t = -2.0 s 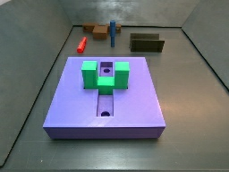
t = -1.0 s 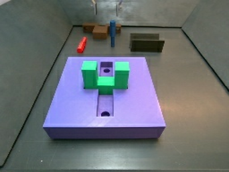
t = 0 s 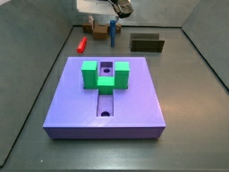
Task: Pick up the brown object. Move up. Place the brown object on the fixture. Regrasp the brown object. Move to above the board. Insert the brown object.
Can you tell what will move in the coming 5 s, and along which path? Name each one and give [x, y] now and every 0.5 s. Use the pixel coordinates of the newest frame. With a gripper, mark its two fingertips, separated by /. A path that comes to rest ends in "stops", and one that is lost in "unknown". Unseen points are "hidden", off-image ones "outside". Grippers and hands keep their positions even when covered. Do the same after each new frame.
gripper: [112, 31]/[94, 29] [110, 32]/[92, 30] [107, 34]/[88, 31] [106, 35]/[88, 32] [106, 35]/[88, 32] [105, 35]/[88, 32] [106, 36]/[88, 33] [106, 36]/[88, 33] [102, 36]/[94, 34] stops

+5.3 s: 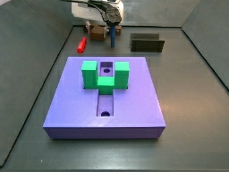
brown T-shaped block: [101, 31] [104, 22] [109, 17] [119, 12] [126, 11] [133, 14] [131, 15] [134, 15] [138, 16] [144, 18] [150, 24]
gripper: [101, 36]/[93, 34] [101, 24]/[93, 23] [110, 20]/[102, 19] [120, 11]/[111, 11] [126, 7]/[117, 7] [132, 9]/[123, 10] [134, 10]/[124, 9] [136, 8]/[127, 9] [142, 8]/[132, 9] [149, 9]/[138, 10] [155, 16]/[144, 17]

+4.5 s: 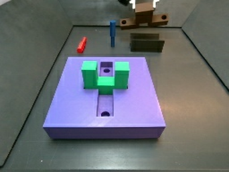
brown T-shaped block: [144, 18] [150, 24] [152, 31] [150, 34] [148, 36] stops
gripper: [149, 9]/[138, 10] [155, 16]/[144, 17] [159, 26]/[148, 26] [157, 32]/[147, 32] [163, 34]/[140, 33] [174, 18]/[148, 21] [176, 16]/[151, 19] [178, 12]/[153, 14] [178, 10]/[154, 11] [173, 17]/[149, 19] [167, 22]/[144, 23]

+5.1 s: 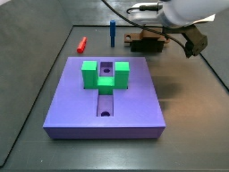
brown T-shaped block: [148, 36] [148, 36] [148, 36] [149, 36] [149, 36] [150, 36] [151, 36] [151, 36] [152, 36] [153, 31] [160, 5]
gripper: [167, 23]/[143, 23] [167, 25]/[143, 25] [166, 26]/[142, 26] [166, 32]/[143, 32] [164, 37]/[142, 36] [164, 38]/[142, 38] [159, 36]/[146, 37] [158, 36]/[148, 36] [159, 37]/[149, 36] [159, 36]/[149, 36] [168, 1]/[156, 2]

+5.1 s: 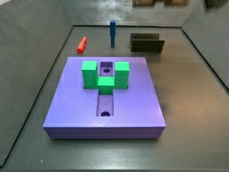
brown T-shaped block: [161, 0] hidden hidden hidden hidden [116, 0] [115, 2] [113, 20] [113, 35] [112, 51] [110, 59]
gripper: outside outside outside outside outside outside outside [119, 4]/outside [114, 24]/[109, 16] [113, 38]/[112, 30] [105, 45]/[106, 37]

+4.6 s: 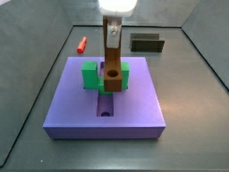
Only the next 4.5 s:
brown T-shaped block: [112, 54] [109, 60] [105, 67] [104, 72] [105, 75] [107, 78] [107, 80] [106, 81] [106, 83] [106, 86]
gripper: [112, 40]/[112, 32] [102, 46]/[104, 37] [104, 52]/[105, 43] [103, 61]/[104, 52] [102, 64]/[104, 55] [108, 70]/[108, 61] [108, 70]/[108, 60] [102, 70]/[103, 60] [105, 75]/[106, 65] [105, 78]/[106, 68]

